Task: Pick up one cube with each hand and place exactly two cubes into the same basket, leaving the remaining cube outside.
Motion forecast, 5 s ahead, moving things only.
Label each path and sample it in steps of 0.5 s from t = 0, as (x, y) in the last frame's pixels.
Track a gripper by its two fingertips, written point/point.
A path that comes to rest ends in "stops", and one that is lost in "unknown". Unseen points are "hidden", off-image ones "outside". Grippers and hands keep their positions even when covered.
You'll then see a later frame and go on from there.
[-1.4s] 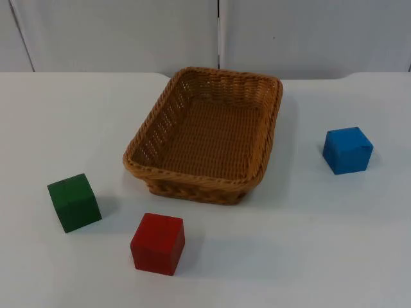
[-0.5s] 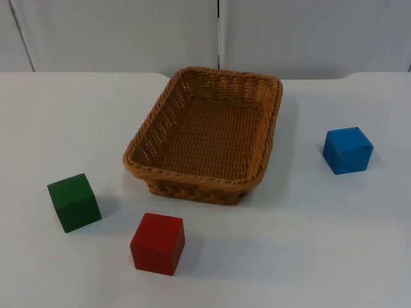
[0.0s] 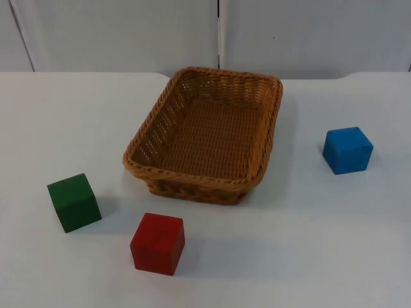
green cube: (74, 203) (74, 203) (74, 203) (74, 203) (74, 203) (74, 203) (74, 203) (74, 203) (74, 203) (74, 203) (70, 195)
blue cube: (348, 150) (348, 150) (348, 150) (348, 150) (348, 150) (348, 150) (348, 150) (348, 150) (348, 150) (348, 150) (351, 141)
robot's left gripper: outside outside outside outside outside/(24, 97) outside/(60, 139) (27, 166)/(84, 146) (43, 196)/(101, 177) (42, 215)/(100, 195) (43, 216)/(100, 197) (46, 217)/(99, 200)
robot's right gripper: outside outside outside outside outside (395, 61)/outside (359, 85)/outside (340, 114)/(391, 112) (336, 106)/(386, 105) (323, 148)/(372, 145) (324, 157)/(372, 153)

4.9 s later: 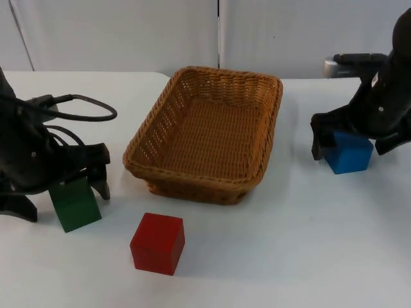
green cube: (74, 203) (54, 163) (34, 123) (14, 83) (15, 77) (36, 78) (115, 72) (178, 109) (188, 139) (189, 146) (190, 153)
blue cube: (348, 150) (362, 102) (377, 54) (391, 6) (396, 0) (387, 1) (310, 18) (263, 46) (239, 93) (235, 94) (232, 96)
robot's left gripper: (44, 217)/(101, 199) (57, 213)/(88, 204) (44, 186)/(77, 179) (10, 86)/(48, 78) (11, 79)/(49, 71) (37, 82)/(72, 73) (116, 74)/(147, 70) (178, 106)/(206, 107) (189, 135)/(215, 138) (188, 150)/(212, 155) (188, 151)/(212, 156)
robot's right gripper: (324, 155)/(372, 151) (334, 155)/(361, 153) (345, 82)/(373, 80) (374, 4)/(407, 2) outside outside (290, 18)/(318, 13) (246, 47)/(270, 46) (221, 93)/(243, 92) (217, 96)/(239, 95) (217, 95)/(239, 93)

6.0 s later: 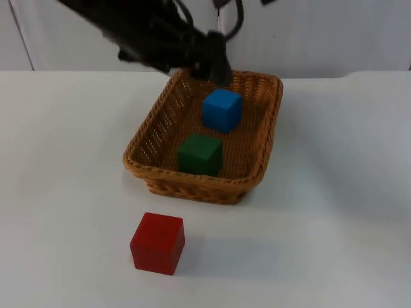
robot's left gripper: (178, 72)/(222, 82) (170, 22)/(220, 28) (162, 8)/(214, 13) (140, 9)/(194, 18) (140, 21)/(194, 30) (103, 33)/(161, 46) (56, 35)/(119, 53) (7, 5)/(72, 29) outside outside outside
robot's right gripper: (222, 8)/(256, 7) outside outside outside outside outside outside outside outside outside outside

